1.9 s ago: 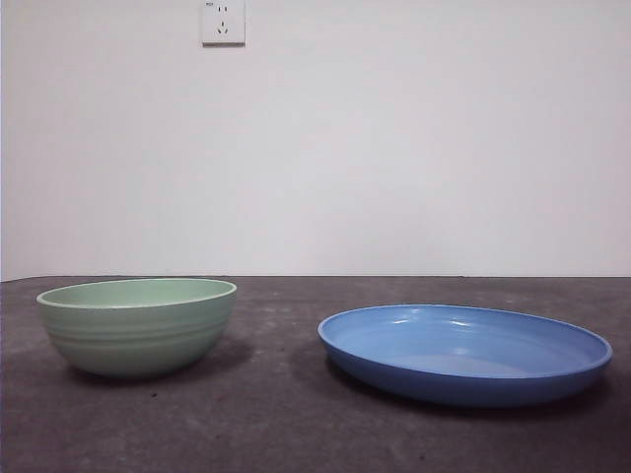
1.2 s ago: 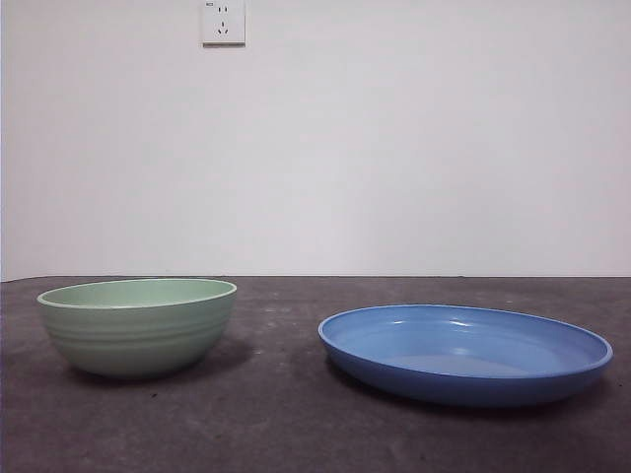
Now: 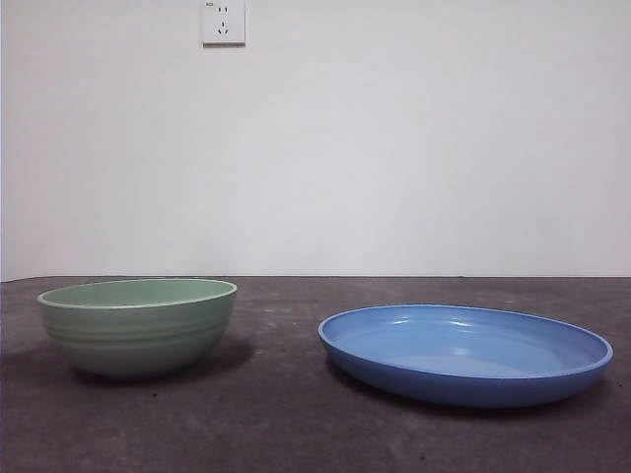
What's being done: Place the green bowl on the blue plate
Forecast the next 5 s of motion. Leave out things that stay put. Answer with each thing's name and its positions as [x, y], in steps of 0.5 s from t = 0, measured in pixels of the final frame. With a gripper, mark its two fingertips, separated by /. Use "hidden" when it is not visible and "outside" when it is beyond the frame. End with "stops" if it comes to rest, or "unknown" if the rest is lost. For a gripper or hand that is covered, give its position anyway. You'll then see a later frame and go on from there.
green bowl: [137, 327] [137, 327] [137, 327] [137, 327] [137, 327] [137, 327] [137, 327] [136, 326] [154, 305] [273, 231] [417, 254]
left gripper: outside outside outside [1, 81]/[86, 8] [8, 174]/[102, 124] [27, 283]/[127, 250] [46, 330]/[120, 308] [62, 331]/[94, 323] [83, 296]/[98, 293] [203, 228]/[215, 224] [337, 251]/[350, 247]

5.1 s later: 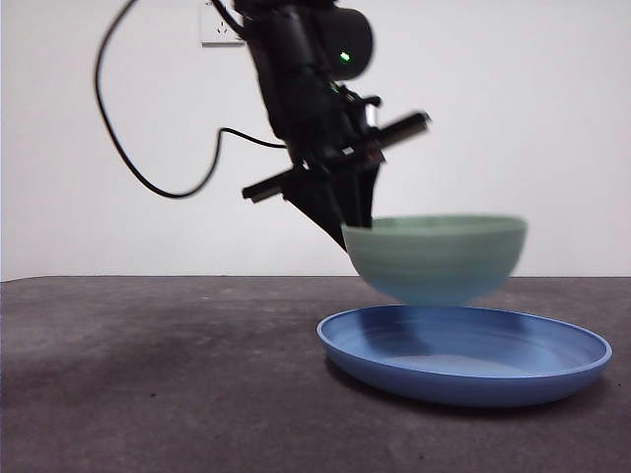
green bowl: [435, 259] [463, 314] [458, 321] stops
left gripper: [353, 256]/[367, 252] [374, 304]/[388, 300] [367, 304]/[391, 301] [330, 189]/[425, 155] outside outside outside outside outside outside outside
right gripper: outside outside outside outside outside outside outside outside outside [561, 121]/[629, 163] [547, 241]/[623, 282]

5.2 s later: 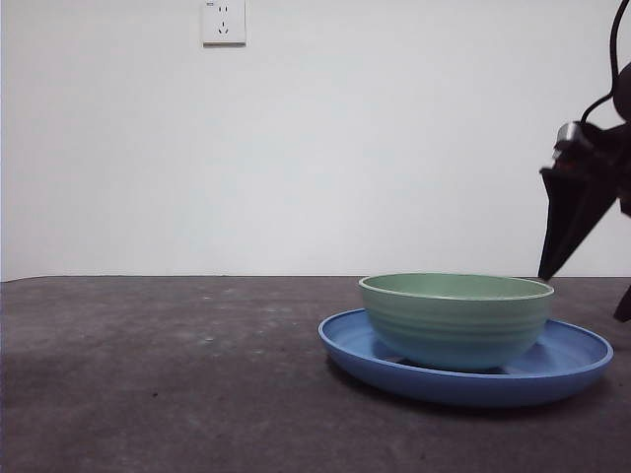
green bowl: [456, 321] [456, 321] [459, 322] [428, 305] [346, 291] [276, 320] stops
blue plate: [464, 355] [464, 355] [468, 355] [437, 340] [351, 327] [276, 356] stops
right gripper: [542, 279]/[618, 319] [545, 326]/[571, 342] [557, 346]/[567, 351] [529, 325]/[537, 329] [448, 306]/[456, 309] [386, 340]/[396, 343] [405, 222]/[470, 250] [487, 19]/[553, 54] outside outside outside

